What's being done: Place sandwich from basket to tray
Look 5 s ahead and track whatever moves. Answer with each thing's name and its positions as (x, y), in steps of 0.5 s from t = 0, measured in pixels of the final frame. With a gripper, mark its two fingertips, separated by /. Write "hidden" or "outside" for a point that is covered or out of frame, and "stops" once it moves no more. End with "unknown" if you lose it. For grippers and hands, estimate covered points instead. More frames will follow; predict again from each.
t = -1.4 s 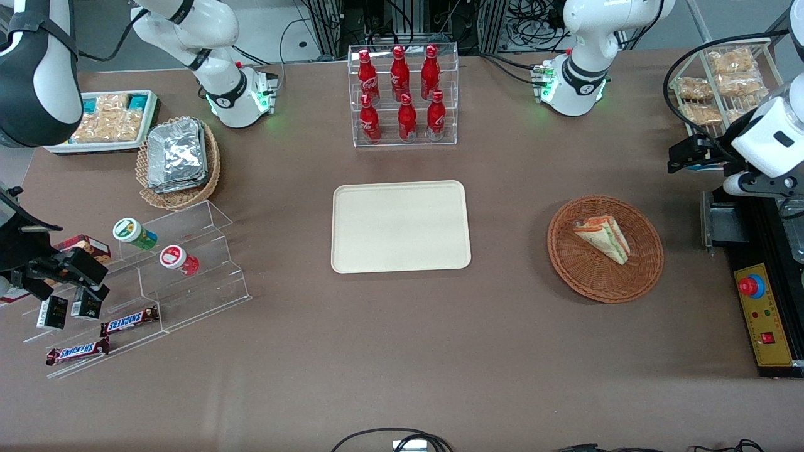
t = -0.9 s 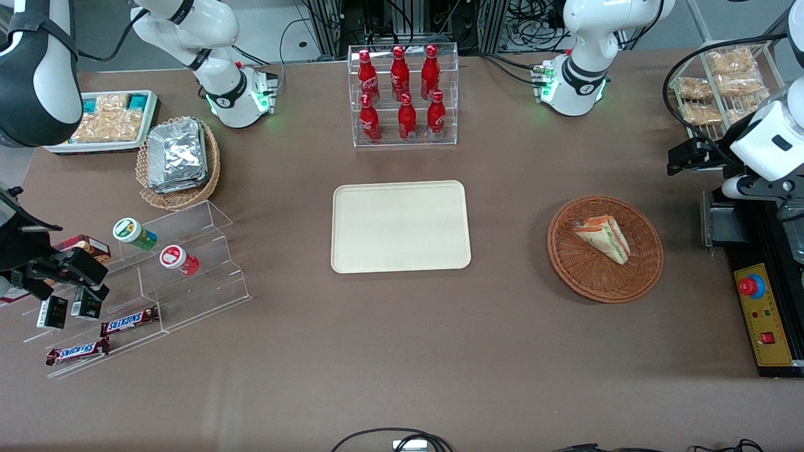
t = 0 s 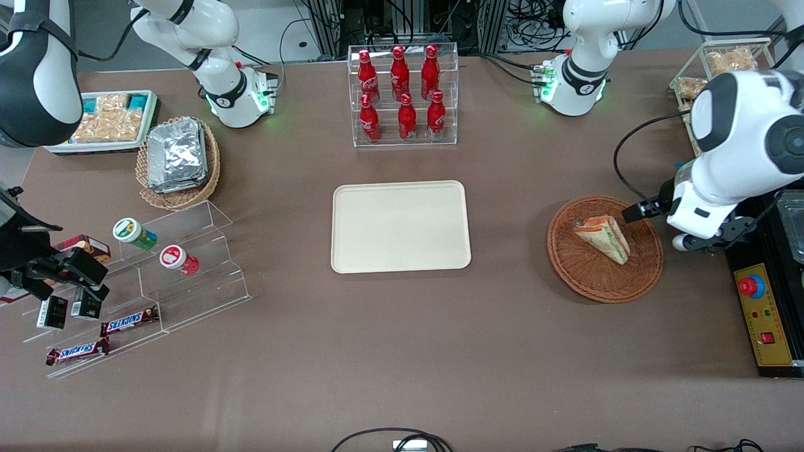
wrapped triangular sandwich: (604, 237) (604, 237) (604, 237) (604, 237) (604, 237) (605, 236) (607, 232) (581, 227) (529, 217) (476, 204) (448, 211)
gripper: (628, 219)/(667, 206) (608, 233)/(637, 212) (595, 240)/(621, 217) (591, 239)/(615, 217) (593, 236)/(608, 221) (608, 226)/(613, 222) (610, 217)/(616, 213) (581, 208)/(587, 204) (518, 190)/(524, 189) (471, 177)/(477, 177) (446, 190)/(451, 191)

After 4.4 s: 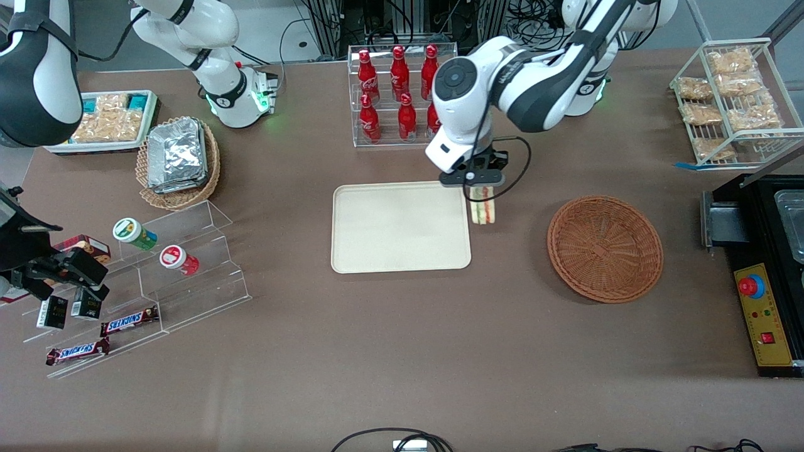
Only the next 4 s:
wrapped triangular sandwich: (482, 202) (453, 210) (436, 214) (433, 212) (432, 211) (432, 211) hidden (432, 211) (432, 211)
gripper: (479, 177)/(485, 177) (450, 185)/(455, 186) (436, 196)/(441, 197) (431, 196)/(436, 196) (427, 199)/(443, 199) (419, 215)/(452, 210) (474, 259)/(510, 243) (521, 265)/(558, 245) (594, 237)/(641, 223)

